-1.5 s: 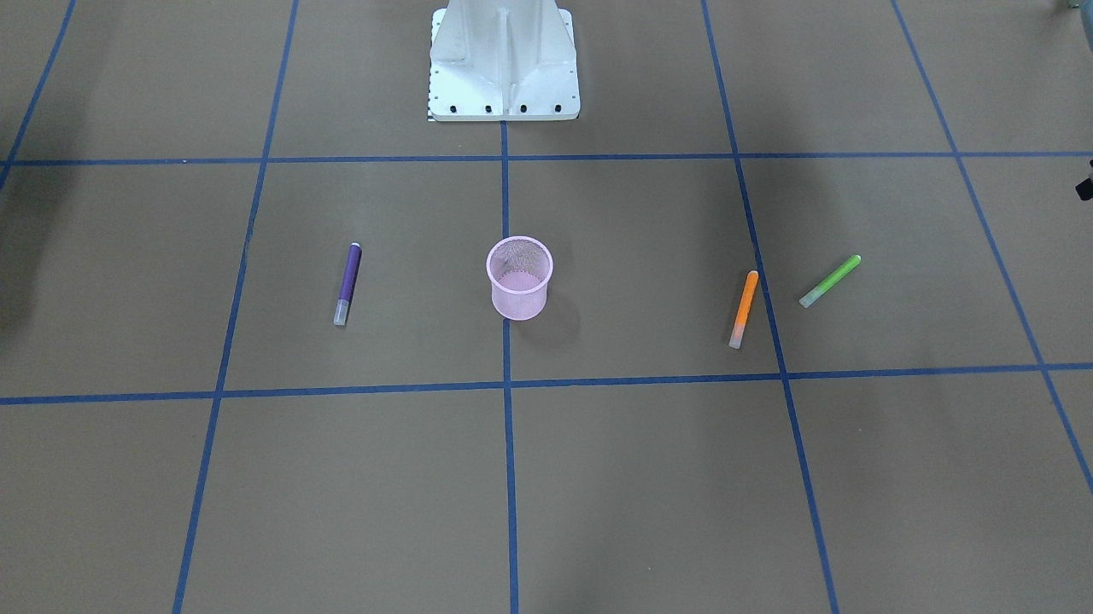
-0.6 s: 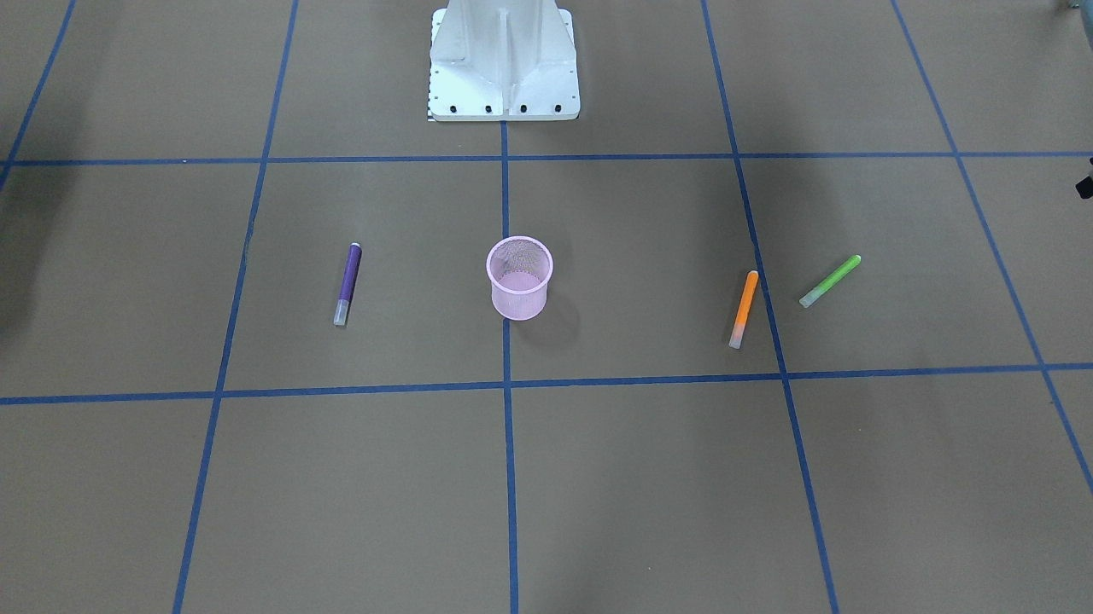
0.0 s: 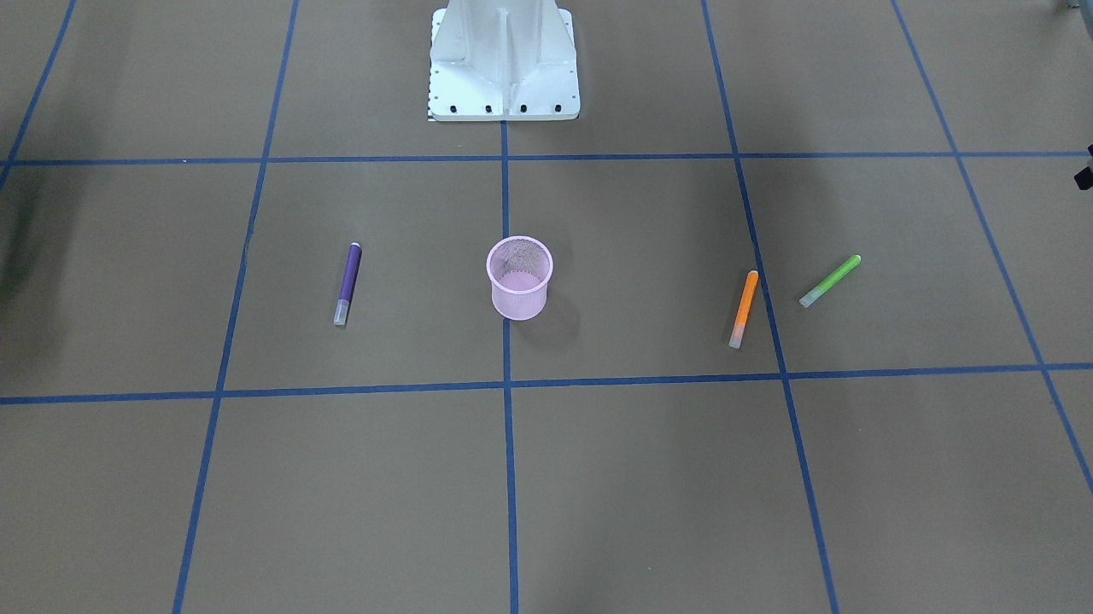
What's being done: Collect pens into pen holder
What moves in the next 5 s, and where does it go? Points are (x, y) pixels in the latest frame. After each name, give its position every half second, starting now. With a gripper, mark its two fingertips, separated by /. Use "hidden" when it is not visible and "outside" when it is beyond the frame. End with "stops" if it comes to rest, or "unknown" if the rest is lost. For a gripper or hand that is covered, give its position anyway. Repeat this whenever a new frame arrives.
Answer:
yellow pen: hidden hidden hidden (319, 309) (426, 285) (482, 276) (498, 277) (514, 279) stops
robot's left gripper: outside/(1080, 185) outside/(1034, 186) (989, 225)/(930, 208) (979, 254)/(919, 222) (979, 262)/(920, 227) (966, 269)/(908, 232) (948, 281)/(892, 243) (899, 282)/(852, 246) (855, 282)/(817, 248) (848, 286)/(817, 254) (840, 297)/(812, 268)
robot's right gripper: outside outside (128, 340)/(116, 342) (312, 313)/(301, 314) (451, 280)/(440, 281) (500, 269)/(489, 270) (513, 257)/(477, 260) (465, 249)/(403, 253) (362, 273)/(298, 275) (334, 283)/(270, 285) (328, 288)/(264, 289)

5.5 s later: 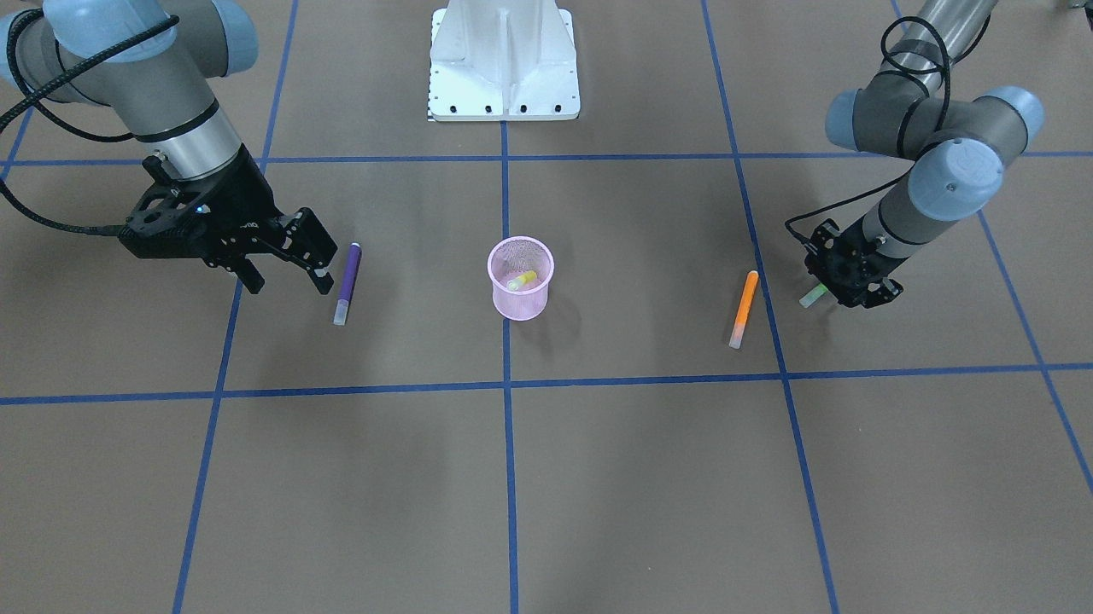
green pen: (830, 281) (830, 281) (826, 272) (821, 262) (771, 251) (657, 240) (573, 238) (519, 243) (517, 260) (516, 276) (516, 278)
robot's left gripper: (840, 299)/(814, 271) (840, 298)/(817, 274) (834, 290)/(825, 281) (830, 274)/(822, 266) (782, 255)/(773, 247) (669, 247)/(659, 237) (562, 240)/(552, 233) (505, 247)/(496, 240) (499, 251)/(490, 244) (542, 260)/(497, 230) (667, 263)/(607, 231)
robot's right gripper: (326, 291)/(262, 291) (325, 293)/(261, 292) (328, 291)/(264, 291) (329, 290)/(265, 291) (323, 292)/(258, 292) (318, 295)/(254, 294) (317, 297)/(252, 296) (317, 300)/(253, 298) (318, 300)/(255, 298) (318, 308)/(256, 303) (367, 291)/(309, 291)

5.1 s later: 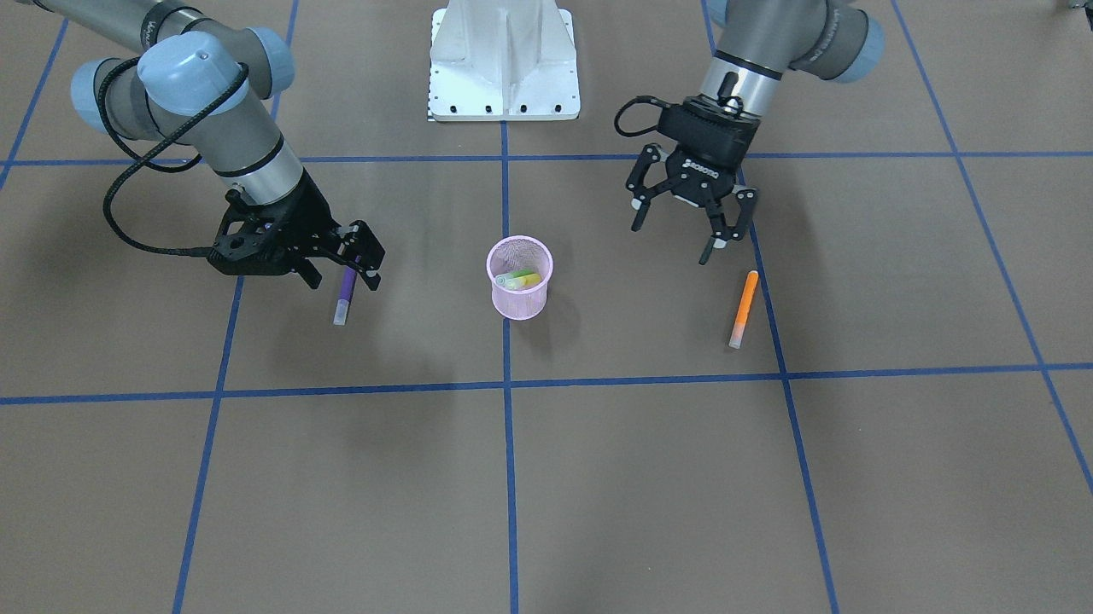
purple pen: (347, 283) (347, 283) (347, 283) (347, 283) (347, 283) (347, 283) (347, 283) (350, 281) (356, 278) (379, 273) (425, 265)
robot's left gripper: (697, 262)/(636, 232) (785, 245)/(721, 221) (788, 237)/(724, 215) (782, 231)/(721, 209) stops
robot's right gripper: (373, 286)/(317, 286) (366, 283)/(313, 282) (373, 289)/(318, 286) (376, 287)/(320, 283) (370, 296)/(316, 291) (366, 299)/(318, 294) (360, 296)/(328, 293) (361, 294)/(331, 291) (351, 289)/(341, 288) (372, 286)/(361, 284) (432, 285)/(420, 284)

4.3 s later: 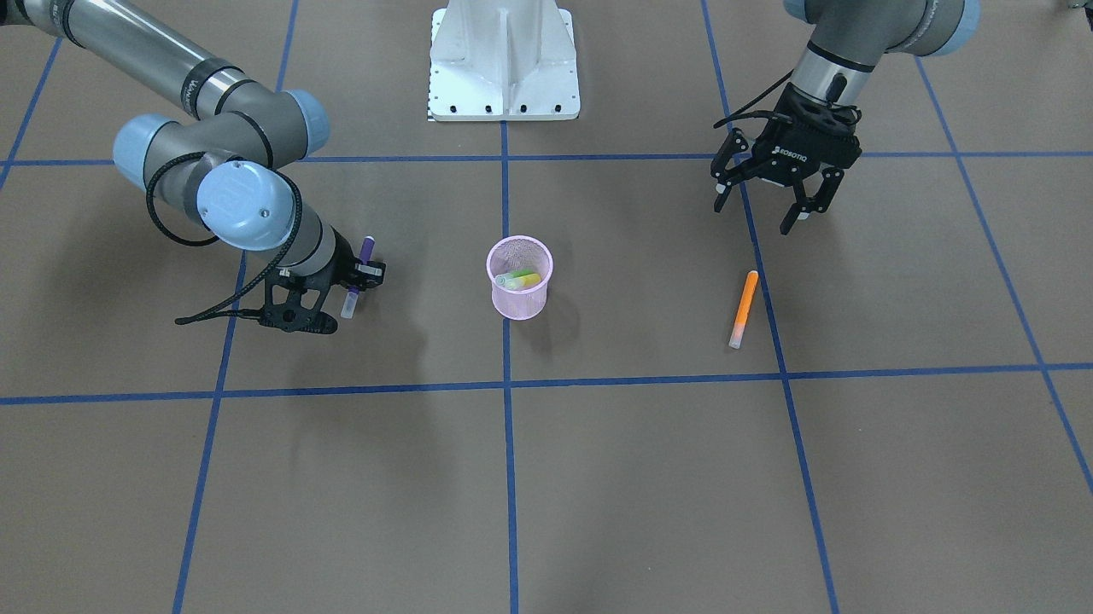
purple pen: (359, 276) (405, 269) (451, 261) (477, 255) (486, 249) (494, 244) (514, 265) (521, 273) stops
robot's left gripper: (780, 232)/(719, 211) (776, 230)/(715, 208) (774, 231)/(713, 209) (774, 232)/(713, 210) (774, 232)/(713, 210) (774, 233)/(714, 211) (774, 238)/(714, 218) (787, 247)/(726, 227) (788, 258)/(733, 230) (774, 282)/(721, 253) (772, 294)/(719, 266)
robot's right gripper: (360, 285)/(349, 284) (403, 287)/(391, 286) (466, 271)/(454, 270) (488, 250)/(477, 250) (493, 246)/(482, 246) (496, 257)/(485, 256) (505, 254)/(476, 254) (460, 233)/(398, 233) (343, 266)/(277, 261) (278, 285)/(211, 278) (252, 294)/(185, 286)

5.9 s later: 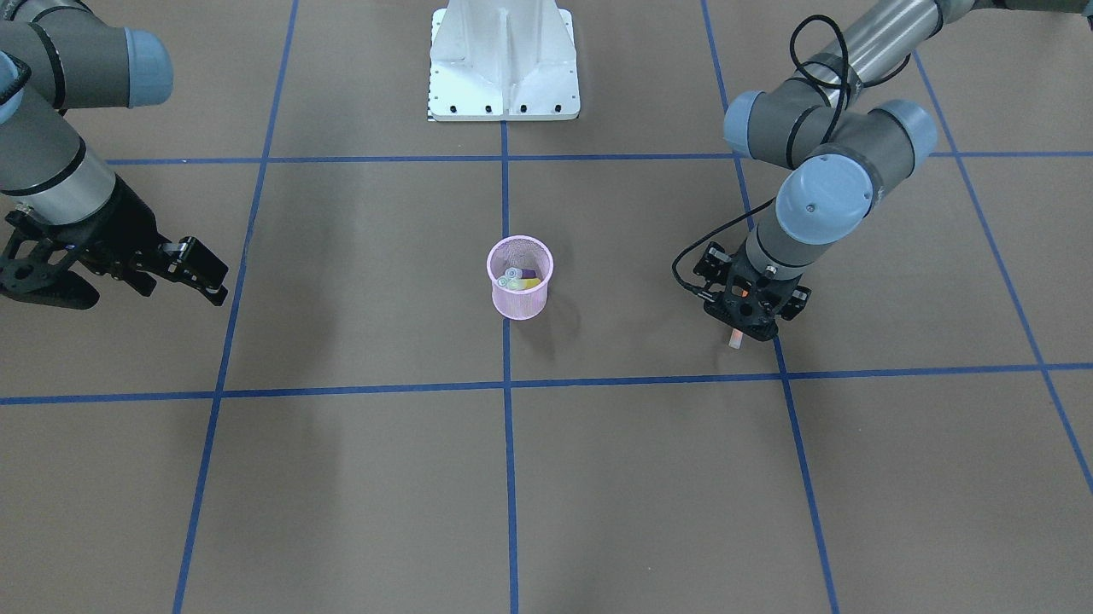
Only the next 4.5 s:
orange pen: (743, 309) (743, 309) (743, 309) (743, 309) (739, 308) (735, 308) (731, 307) (690, 283) (600, 249) (548, 230)
robot's left gripper: (758, 312)/(709, 286) (760, 315)/(712, 290) (760, 317)/(719, 297) (759, 318)/(725, 302) (754, 316)/(731, 305) (752, 316)/(734, 307) (740, 311)/(729, 306) (690, 282)/(677, 276) (582, 244)/(570, 237) (529, 232)/(518, 226)

